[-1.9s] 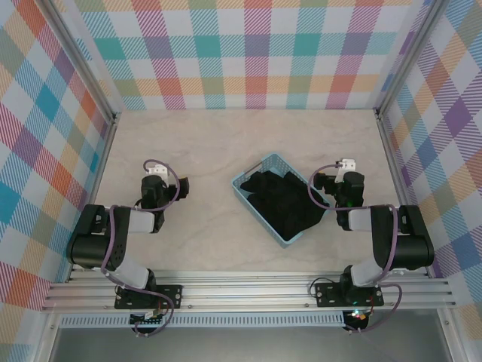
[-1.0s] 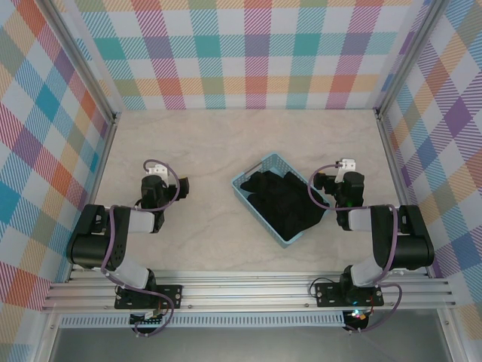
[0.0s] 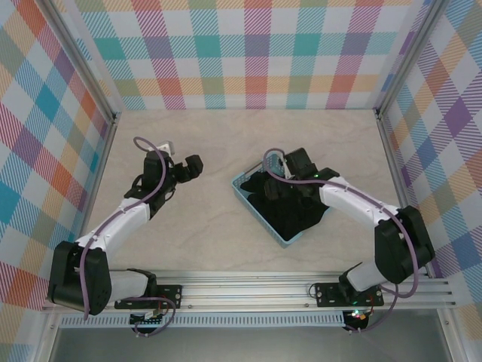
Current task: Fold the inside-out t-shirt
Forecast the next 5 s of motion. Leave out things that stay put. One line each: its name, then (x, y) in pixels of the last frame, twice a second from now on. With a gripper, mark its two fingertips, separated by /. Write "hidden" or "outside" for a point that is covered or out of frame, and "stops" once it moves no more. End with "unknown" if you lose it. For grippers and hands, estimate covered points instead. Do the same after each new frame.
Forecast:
black t-shirt: (285, 201) (311, 176) (327, 158) (299, 161) (270, 164) (247, 166) (248, 166) (248, 165) (246, 163) (242, 163) (246, 165)
light blue plastic basket: (280, 199) (308, 176) (333, 156) (343, 151) (353, 145) (361, 141) stops
robot's left gripper: (174, 167)/(197, 160) (177, 169)/(200, 161) (174, 169)/(198, 161) (174, 168)/(197, 160) (162, 172)/(186, 161) (184, 181)/(206, 173) (217, 202)/(235, 200) (226, 198)/(233, 197) (220, 181)/(220, 181) (221, 182)/(221, 182) (215, 164)/(216, 164)
robot's right gripper: (271, 189)/(295, 183) (276, 199)/(290, 195) (347, 145)/(350, 146) (351, 91)/(355, 91) (285, 74)/(289, 74) (271, 179)/(294, 177) (279, 199)/(296, 200) (286, 199)/(298, 201) (284, 197)/(295, 201) (262, 193)/(274, 194) (266, 157)/(266, 157)

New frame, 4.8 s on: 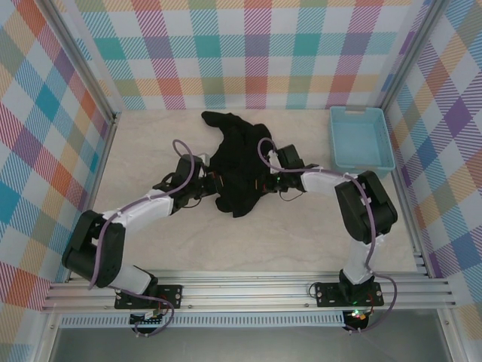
black t-shirt: (241, 162) (254, 168) (261, 175) (252, 183) (252, 183) (245, 177) (239, 172) (236, 172) (239, 165) (259, 149) (252, 111)
robot's left gripper: (220, 182)/(220, 182) (198, 109)/(198, 109) (203, 118)/(206, 117) (227, 177)/(247, 181) (292, 243)/(301, 261) (260, 234)/(260, 235) (209, 202)/(210, 202) (208, 200)/(208, 200) (190, 177)/(190, 177) (133, 127)/(133, 127) (149, 62)/(149, 62)
robot's right gripper: (258, 185)/(258, 185) (300, 95)/(300, 95) (272, 97)/(278, 96) (292, 166)/(310, 166) (318, 154)/(335, 160) (316, 162)/(332, 168) (303, 172)/(319, 176) (301, 175)/(313, 178) (309, 155)/(309, 155) (362, 113)/(362, 113) (334, 63)/(335, 63)

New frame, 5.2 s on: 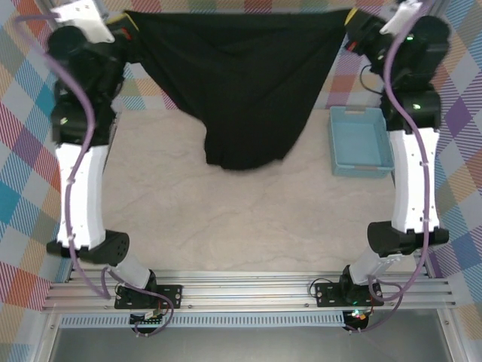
black t-shirt: (245, 75) (249, 124) (241, 148) (235, 167) (235, 167) (235, 166) (234, 165) stops
robot's left gripper: (124, 17)/(124, 17) (176, 132)/(176, 132) (205, 208)/(219, 207) (223, 202)/(239, 206) (249, 218)/(256, 228) (252, 222)/(252, 222) (253, 204)/(253, 204) (249, 190)/(249, 190) (246, 186)/(246, 186) (242, 196)/(247, 199) (237, 191)/(247, 196)
robot's right gripper: (354, 11)/(354, 11) (337, 126)/(337, 126) (308, 182)/(321, 186) (288, 180)/(303, 182) (297, 184)/(313, 187) (298, 185)/(313, 188) (297, 188)/(313, 191) (268, 198)/(284, 190) (257, 188)/(263, 183) (255, 179)/(255, 179) (256, 184)/(256, 184)

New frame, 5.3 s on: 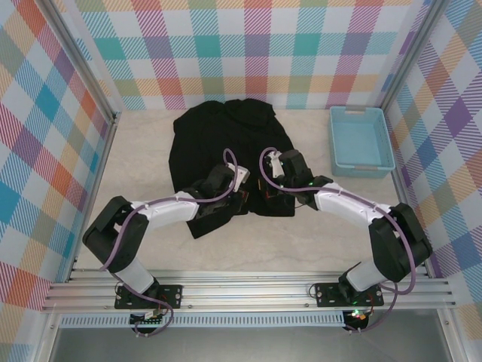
black t-shirt: (231, 164) (233, 160) (236, 156) (238, 153) (242, 159) (247, 168) (248, 168) (241, 155) (239, 150) (236, 149) (234, 145)
robot's left gripper: (245, 194)/(245, 194) (248, 175)/(248, 175) (239, 170)/(240, 170) (244, 148)/(245, 149) (263, 150)/(263, 150) (239, 132)/(239, 133) (231, 136)/(231, 136) (242, 111)/(242, 111) (223, 102)/(223, 103) (215, 94)/(215, 94) (217, 95)/(217, 95)
robot's right gripper: (261, 182)/(261, 182) (257, 208)/(264, 204) (235, 195)/(237, 193) (230, 173)/(234, 171) (235, 161)/(240, 160) (240, 163)/(247, 163) (244, 167)/(252, 167) (235, 158)/(247, 157) (242, 173)/(259, 169) (243, 171)/(260, 166) (234, 162)/(252, 157)

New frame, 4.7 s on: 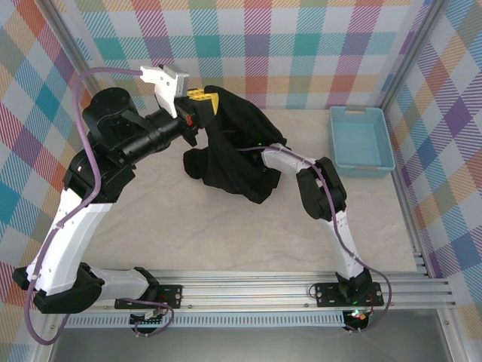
black t-shirt: (235, 147) (233, 143) (236, 143) (242, 145) (249, 146) (244, 152) (245, 158) (251, 162) (256, 158) (262, 148) (259, 154)
robot's left gripper: (216, 95)/(216, 95) (216, 93)/(216, 93) (196, 83)/(196, 83) (149, 87)/(149, 87) (168, 135)/(168, 135) (166, 147)/(166, 147) (174, 162)/(174, 162) (189, 143)/(204, 137) (243, 148)/(243, 148) (226, 154)/(231, 153) (220, 130)/(238, 135)
robot's right gripper: (241, 170)/(259, 165) (230, 155)/(248, 150) (246, 166)/(250, 164) (256, 172)/(256, 172) (247, 149)/(248, 149) (258, 136)/(258, 136) (258, 115)/(258, 115) (258, 120)/(258, 120) (267, 109)/(267, 109) (272, 100)/(272, 100) (258, 113)/(259, 113)

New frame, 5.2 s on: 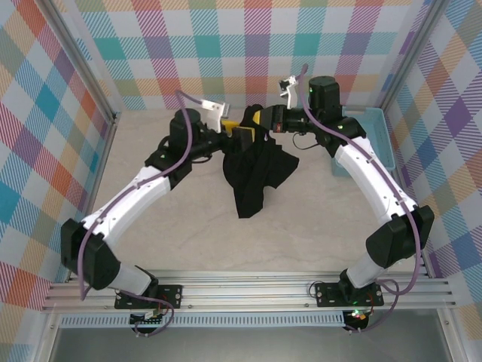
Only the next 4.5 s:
black t-shirt: (256, 161) (251, 164) (237, 160) (223, 155) (227, 158) (242, 166) (257, 173) (265, 178) (267, 172) (251, 171)
robot's left gripper: (239, 126)/(254, 131) (240, 142)/(240, 142) (235, 138)/(235, 138) (205, 117)/(205, 117) (221, 122)/(221, 123) (230, 134)/(231, 134) (210, 124)/(225, 125) (247, 157)/(262, 163) (235, 155)/(235, 155) (223, 145)/(224, 145)
robot's right gripper: (255, 117)/(255, 117) (267, 131)/(278, 130) (258, 164)/(265, 163) (303, 172)/(312, 174) (263, 133)/(276, 125) (252, 122)/(252, 121) (270, 107)/(270, 107) (270, 116)/(271, 116) (294, 108)/(294, 108) (285, 100)/(286, 100)

